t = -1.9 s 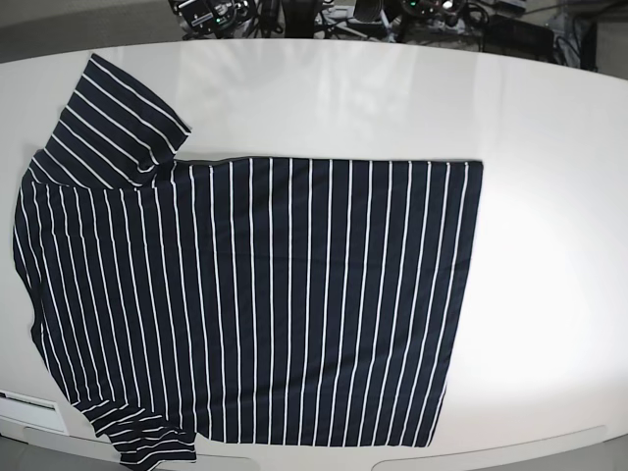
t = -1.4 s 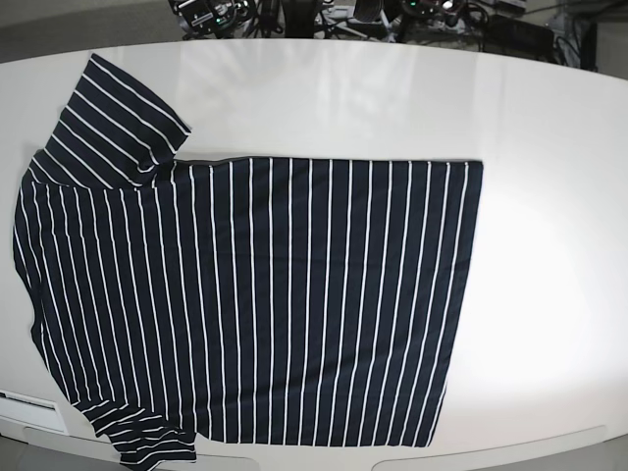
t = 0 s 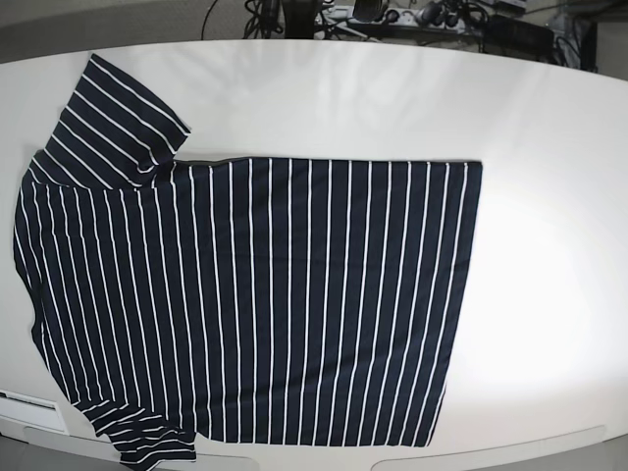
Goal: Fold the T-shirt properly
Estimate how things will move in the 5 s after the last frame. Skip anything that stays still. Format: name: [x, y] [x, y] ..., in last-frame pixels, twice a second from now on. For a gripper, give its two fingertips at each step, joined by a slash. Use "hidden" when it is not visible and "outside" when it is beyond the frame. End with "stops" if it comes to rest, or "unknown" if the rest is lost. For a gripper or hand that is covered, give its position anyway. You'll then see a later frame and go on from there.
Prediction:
robot's left gripper: outside [473, 33]/[473, 33] [437, 93]/[437, 92] [478, 153]/[477, 152] [479, 165]/[471, 141] [459, 161]/[458, 126] [438, 175]/[438, 141] [432, 160]/[432, 158] [434, 167]/[434, 165] [436, 168]/[436, 166] [448, 169]/[448, 167]
robot's right gripper: outside outside [133, 33]/[132, 34] [106, 90]/[104, 91] [143, 107]/[142, 108] [143, 103]/[141, 104] [140, 105]/[138, 106] [155, 101]/[129, 119] [155, 94]/[128, 112] [134, 113]/[131, 114] [99, 117]/[96, 118]

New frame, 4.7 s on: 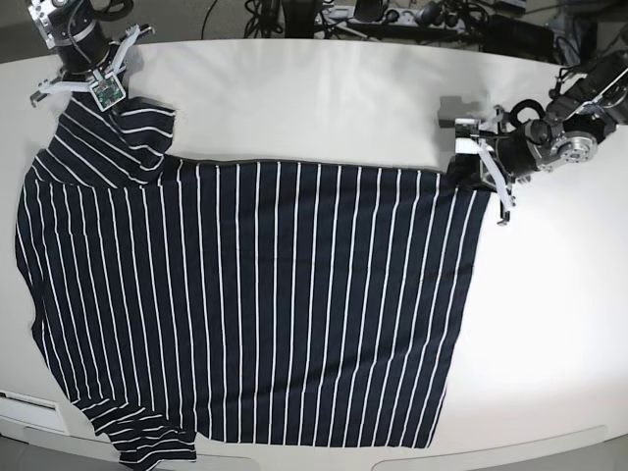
navy T-shirt with white stripes: [237, 288] [242, 266] [249, 238] [253, 216] [251, 209] [249, 241] [246, 261] [245, 264] stops
robot's left gripper: [443, 173]/[443, 171] [441, 143]/[442, 141] [449, 82]/[449, 80] [448, 60]/[449, 58] [448, 60]/[449, 58] [465, 168]/[464, 167] [459, 207]/[458, 205] [469, 233]/[468, 232] [454, 244]/[453, 242] [468, 250]/[456, 241] [434, 226]/[433, 225]
robot's right gripper: [126, 122]/[124, 124] [100, 90]/[96, 92] [104, 46]/[101, 48] [104, 24]/[101, 25] [113, 3]/[110, 4] [42, 80]/[39, 81] [68, 195]/[64, 197] [69, 238]/[66, 239] [87, 285]/[79, 288] [81, 264]/[67, 269] [89, 215]/[88, 216]

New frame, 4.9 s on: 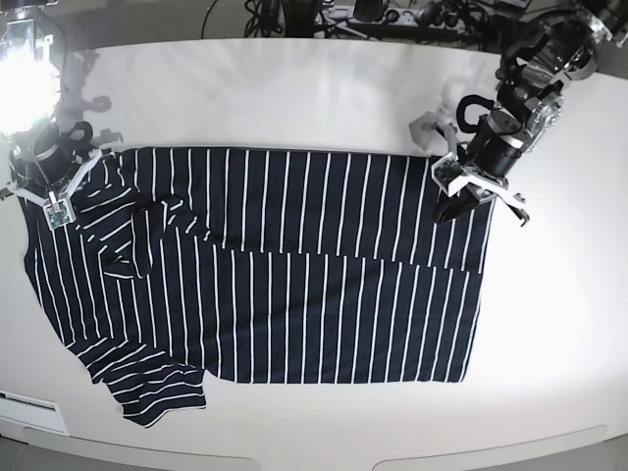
navy T-shirt with white stripes: [245, 268] [243, 266] [248, 231] [253, 196] [247, 183] [241, 170] stops
robot's left gripper: [434, 226]/[433, 225] [415, 199]/[415, 199] [422, 158]/[421, 158] [432, 100]/[432, 99] [446, 92]/[446, 91] [457, 129]/[453, 118] [524, 256]/[502, 243] [510, 290]/[488, 290] [460, 301]/[440, 303] [432, 289]/[431, 290] [432, 288]/[430, 288]
robot's right gripper: [85, 225]/[83, 226] [93, 193]/[92, 194] [94, 156]/[93, 157] [104, 104]/[102, 105] [88, 81]/[87, 82] [79, 90]/[65, 97] [67, 125]/[38, 137] [67, 125]/[38, 138] [65, 140]/[35, 152] [71, 163]/[40, 174] [52, 295]/[20, 295]

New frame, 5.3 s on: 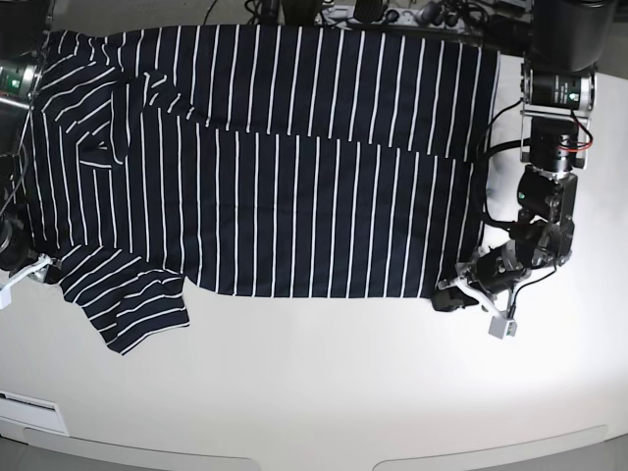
navy T-shirt with white stripes: [240, 169] [240, 169] [240, 169] [240, 175] [246, 169] [251, 163] [246, 151] [244, 150] [249, 148] [244, 140] [241, 136]
robot's left gripper: [432, 287]/[431, 287] [432, 287]/[431, 287] [432, 287]/[430, 288] [430, 301]/[429, 300] [442, 318]/[441, 318] [465, 296]/[464, 296] [443, 266]/[442, 265] [431, 271]/[430, 270] [469, 260]/[468, 259] [463, 212]/[462, 211] [451, 179]/[451, 178]
robot's right gripper: [54, 293]/[31, 285] [70, 297]/[50, 288] [79, 290]/[77, 290] [55, 327]/[53, 327] [49, 291]/[47, 292] [54, 272]/[52, 273] [61, 236]/[59, 237] [49, 238]/[47, 239] [44, 238]/[42, 239] [43, 232]/[41, 233] [47, 204]/[45, 205]

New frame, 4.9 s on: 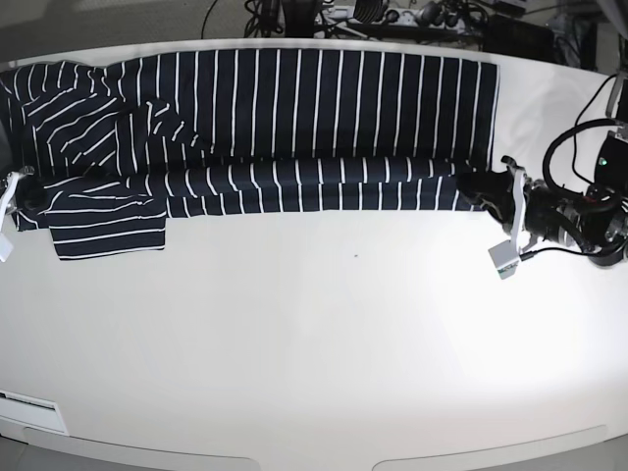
robot's left gripper: [453, 189]/[453, 187] [450, 150]/[441, 131] [444, 134]/[435, 116] stops
robot's right gripper: [46, 208]/[44, 210] [54, 221]/[33, 233] [73, 261]/[48, 269] [73, 249]/[48, 250] [94, 248]/[77, 250] [87, 269]/[85, 269] [83, 235]/[82, 236] [113, 176]/[111, 177] [96, 153]/[94, 154] [97, 137]/[87, 149] [111, 143]/[93, 175]

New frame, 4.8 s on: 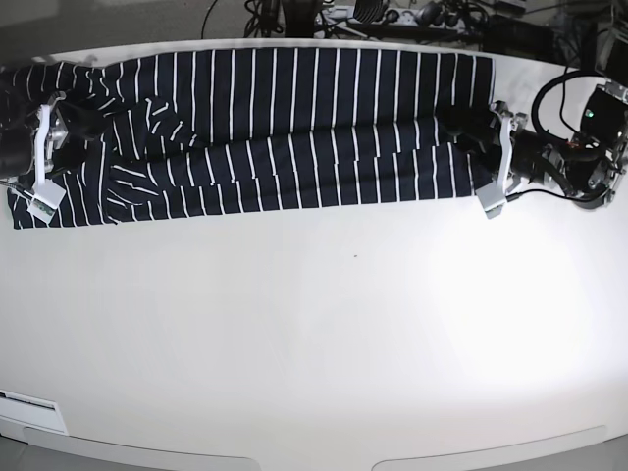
navy T-shirt with white stripes: [244, 133] [244, 133] [244, 133] [244, 133] [244, 134] [247, 136] [242, 141] [198, 153] [209, 153] stops
robot's left gripper: [442, 136]/[433, 118] [442, 137]/[433, 118] [441, 137]/[433, 119] [441, 137]/[433, 119] [442, 138]/[433, 120] [464, 187]/[452, 169] [483, 232]/[470, 216] [466, 221]/[450, 208] [481, 209]/[460, 207] [437, 184]/[419, 185] [423, 181]/[404, 184]
robot's right gripper: [109, 133]/[91, 160] [88, 231]/[87, 232] [88, 207]/[87, 207] [125, 173]/[125, 174] [110, 153]/[109, 153] [88, 186]/[87, 186] [79, 179]/[78, 180] [38, 178]/[37, 178] [53, 184]/[30, 181] [48, 189]/[24, 188] [47, 197]/[23, 195]

